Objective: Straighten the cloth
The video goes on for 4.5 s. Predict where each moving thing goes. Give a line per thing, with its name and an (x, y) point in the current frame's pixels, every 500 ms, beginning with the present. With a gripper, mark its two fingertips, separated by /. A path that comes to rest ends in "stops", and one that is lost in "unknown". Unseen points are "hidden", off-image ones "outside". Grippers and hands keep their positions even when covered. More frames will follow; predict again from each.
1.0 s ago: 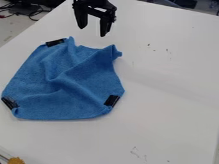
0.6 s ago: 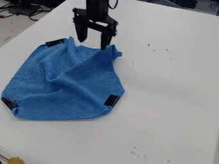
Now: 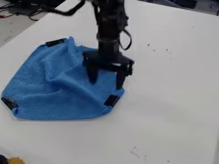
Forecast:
blue cloth with black tape: (65, 83) (65, 83) (66, 84) (66, 86) (66, 92) (69, 98) (70, 99) stops
black robot gripper: (93, 83)/(119, 89) (93, 98)/(117, 102) (100, 102)/(115, 104) (95, 105)/(101, 107) (93, 117)/(100, 119) (99, 128)/(105, 129) (89, 127)/(104, 130) (77, 117)/(101, 121) (71, 105)/(99, 112) (66, 93)/(97, 102)

